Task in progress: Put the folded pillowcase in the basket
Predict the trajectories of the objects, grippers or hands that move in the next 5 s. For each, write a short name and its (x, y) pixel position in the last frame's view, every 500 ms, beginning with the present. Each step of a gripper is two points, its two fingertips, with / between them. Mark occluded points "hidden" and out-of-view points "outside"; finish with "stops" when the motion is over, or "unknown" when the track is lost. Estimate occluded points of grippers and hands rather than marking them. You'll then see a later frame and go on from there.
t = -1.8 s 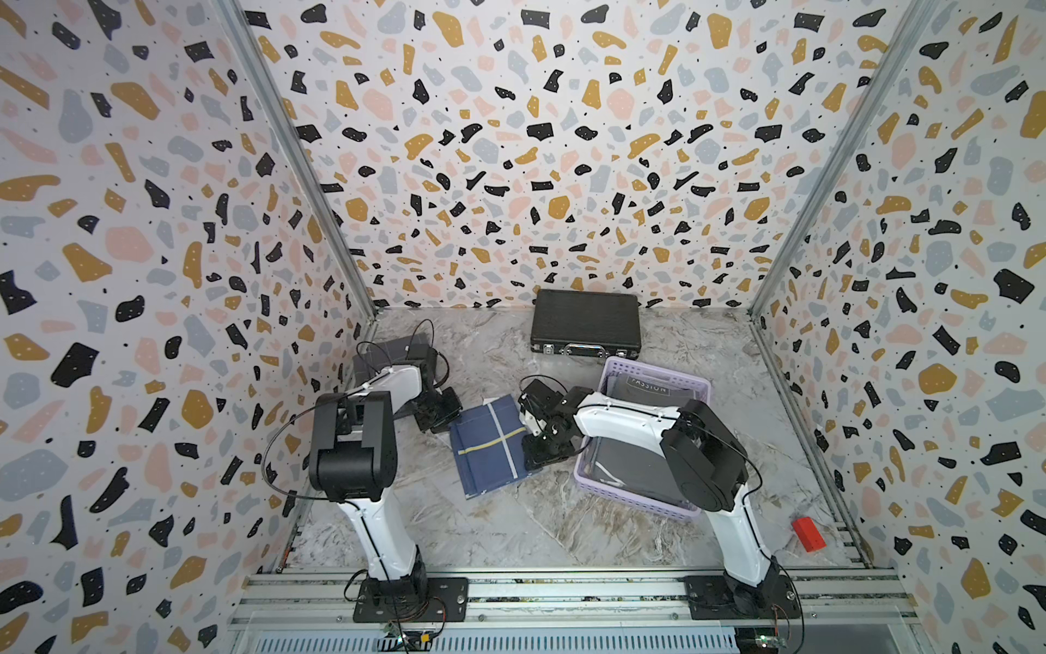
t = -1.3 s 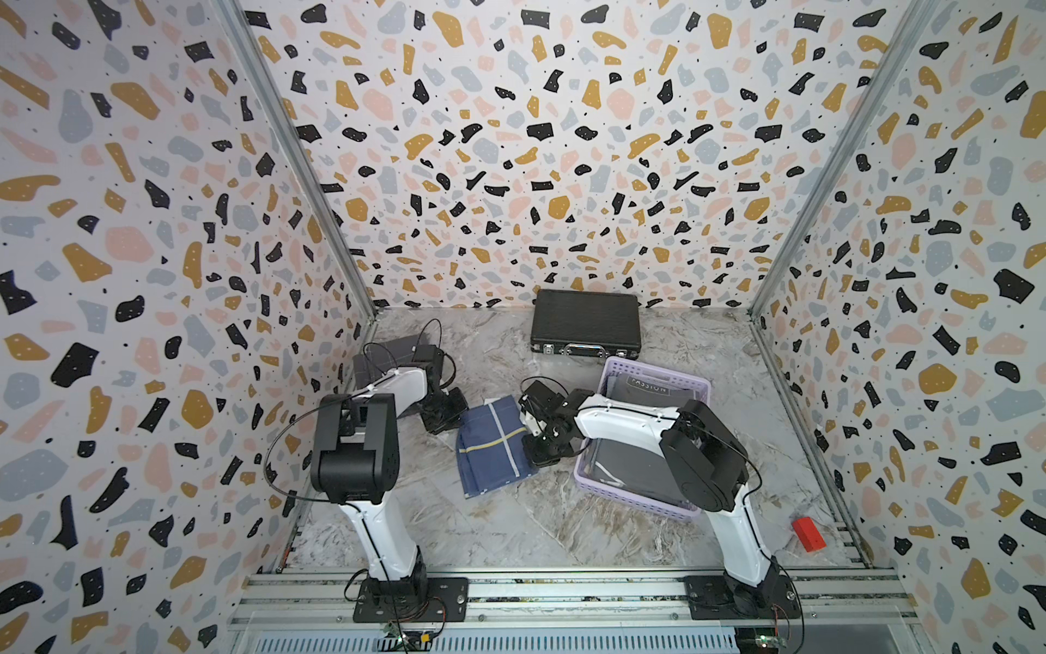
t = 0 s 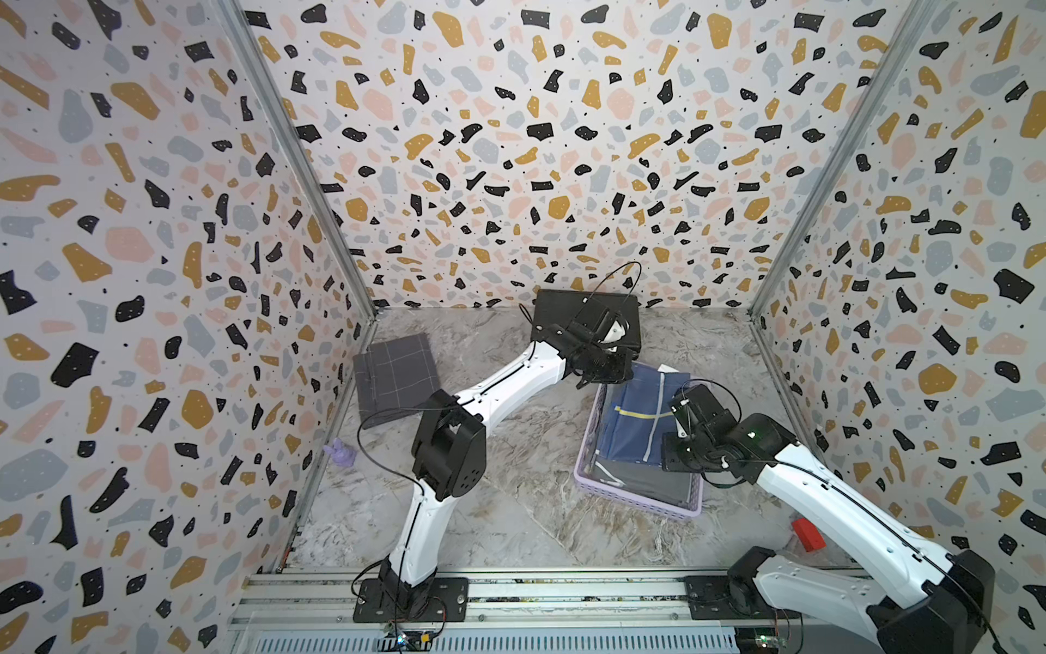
blue striped folded pillowcase: (642, 415) (649, 433) stops
dark grey checked folded pillowcase: (397, 378) (397, 378) (397, 378) (397, 378) (397, 378) (434, 410) (471, 442) (484, 445) (485, 438) stops
robot's left gripper: (631, 376)/(632, 376) (632, 395)/(632, 395) (617, 387)/(648, 386) (452, 356)/(480, 342) (422, 388)/(447, 373) (438, 415)/(461, 395) (499, 455)/(521, 432) (511, 453)/(539, 431) (446, 419)/(474, 396) (434, 429)/(462, 405) (433, 422)/(458, 403)
robot's right gripper: (667, 455)/(667, 455) (675, 474)/(675, 474) (668, 472)/(693, 476) (667, 455)/(690, 460) (643, 446)/(664, 450) (638, 428)/(659, 431) (647, 427)/(667, 430) (643, 424)/(663, 427) (557, 443)/(580, 437) (521, 460)/(547, 451) (513, 463)/(536, 456)

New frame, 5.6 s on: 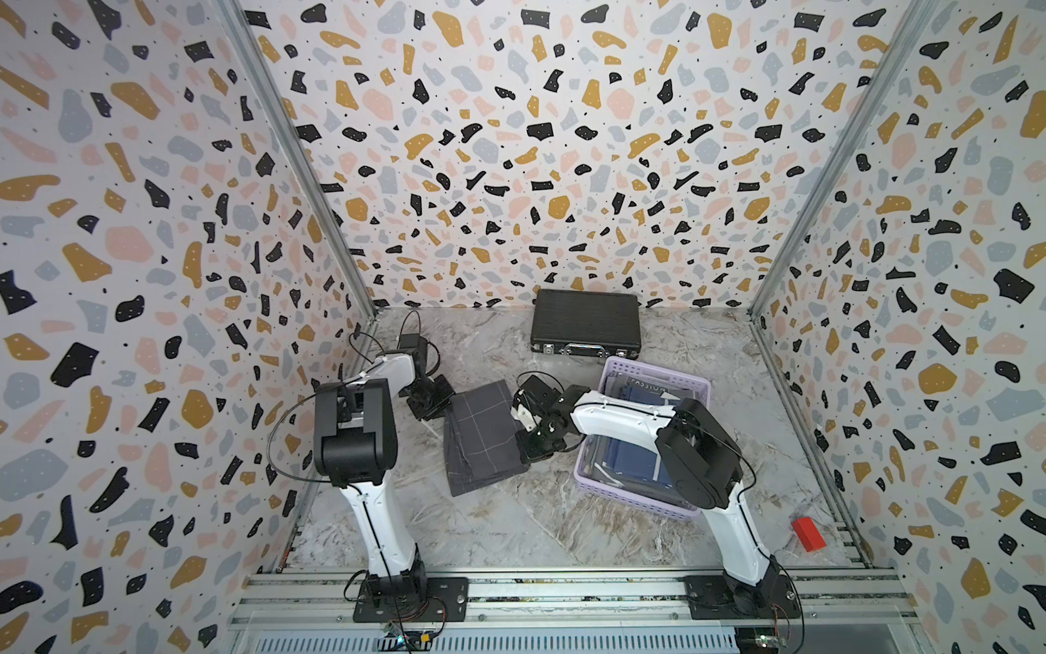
dark grey checked folded pillowcase: (485, 435) (497, 431) (550, 413) (644, 406) (647, 419) (651, 432) (651, 432) (651, 432) (642, 433) (633, 435) (631, 435)
robot's left gripper: (448, 414)/(452, 411) (461, 406)/(462, 404) (522, 373)/(523, 372) (629, 366)/(631, 366) (630, 386)/(632, 385) (609, 372)/(645, 368) (551, 406)/(589, 413) (564, 414)/(601, 420) (578, 433)/(595, 436) (525, 431)/(535, 431) (537, 410)/(566, 411)
robot's right gripper: (518, 459)/(518, 459) (521, 448)/(522, 448) (578, 433)/(579, 433) (672, 446)/(673, 446) (675, 470)/(677, 470) (673, 466)/(701, 468) (690, 449)/(700, 450) (673, 470)/(673, 470) (682, 427)/(695, 429) (683, 432)/(697, 434) (675, 435)/(697, 437)

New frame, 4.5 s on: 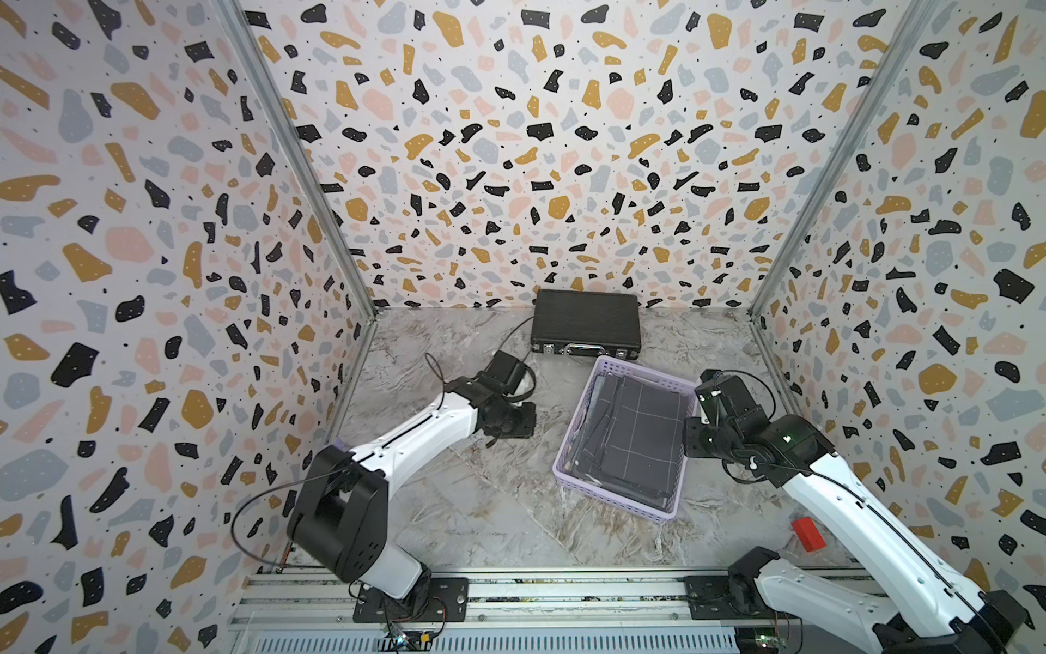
dark grey checked folded pillowcase: (633, 435) (631, 435) (629, 435) (628, 435) (628, 435) (617, 437) (584, 436) (574, 420) stops
lilac plastic basket: (629, 437) (627, 437) (624, 437) (623, 437) (623, 437) (612, 438) (579, 437) (570, 422) stops
robot's left gripper: (525, 431)/(535, 431) (537, 410)/(566, 411) (569, 433)/(579, 434) (532, 437)/(542, 438) (553, 412)/(577, 414) (564, 436)/(565, 437) (517, 447)/(519, 447) (503, 448)/(529, 444) (451, 417)/(498, 413) (394, 411)/(437, 405) (406, 414)/(447, 407)
robot's right gripper: (683, 432)/(697, 434) (675, 435)/(697, 437) (678, 436)/(700, 439) (671, 437)/(691, 439) (670, 437)/(691, 439) (672, 437)/(692, 439) (666, 437)/(686, 438) (664, 438)/(687, 440) (667, 415)/(714, 417) (680, 422)/(721, 414) (690, 405)/(732, 407)

